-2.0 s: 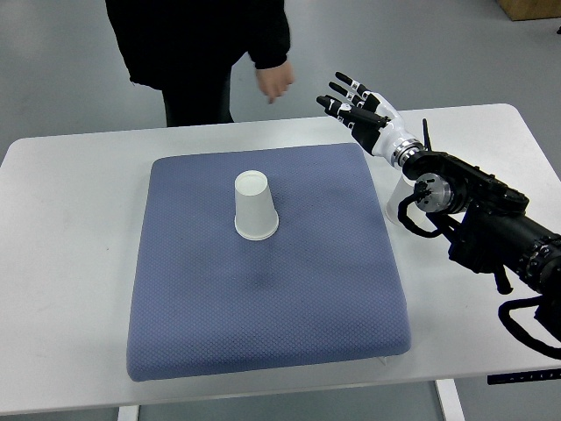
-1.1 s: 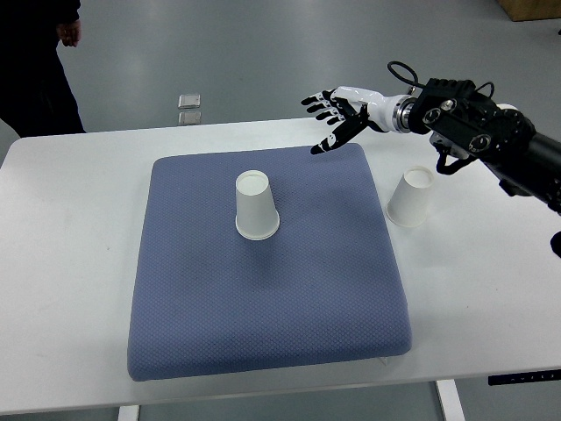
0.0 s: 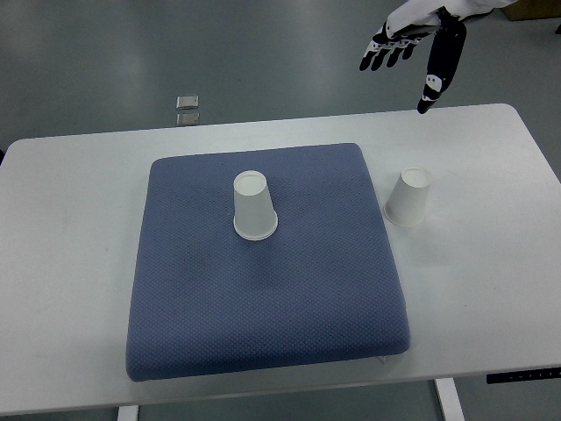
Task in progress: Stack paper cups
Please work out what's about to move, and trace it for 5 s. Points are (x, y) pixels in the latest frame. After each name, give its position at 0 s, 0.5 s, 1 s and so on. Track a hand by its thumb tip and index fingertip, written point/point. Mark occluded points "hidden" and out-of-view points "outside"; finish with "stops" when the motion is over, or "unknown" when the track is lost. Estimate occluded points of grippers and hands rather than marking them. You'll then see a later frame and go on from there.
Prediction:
white paper cup: (409, 198) (409, 198) (409, 198) (409, 198) (410, 195) (411, 186) (414, 144) (376, 105) (246, 110) (243, 123) (253, 133)
right hand (five-fingered robot): (421, 112)/(361, 69) (425, 165)/(385, 128) (425, 178)/(388, 141) (426, 191)/(392, 154) (426, 196)/(397, 161) (427, 188)/(403, 160) (432, 145)/(405, 117) (398, 103)/(361, 78) (265, 107)/(218, 76) (260, 121)/(220, 91) (269, 132)/(233, 103)

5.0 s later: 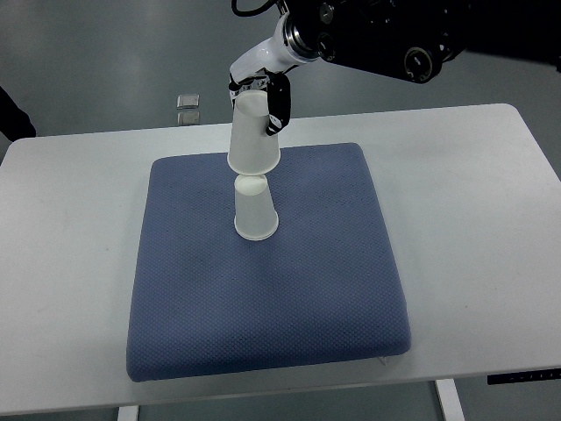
white paper cup: (253, 133) (258, 145) (257, 152) (257, 156) (258, 160) (259, 161) (258, 164) (261, 174) (255, 196) stops
right hand (five-fingered robot): (269, 132)/(233, 103) (274, 143)/(238, 116) (273, 151)/(239, 123) (273, 156)/(239, 128) (274, 160)/(241, 133) (277, 162)/(243, 135) (275, 165)/(243, 139) (280, 175)/(247, 149) (283, 184)/(244, 153) (235, 144)/(197, 95) (269, 89)/(256, 47)

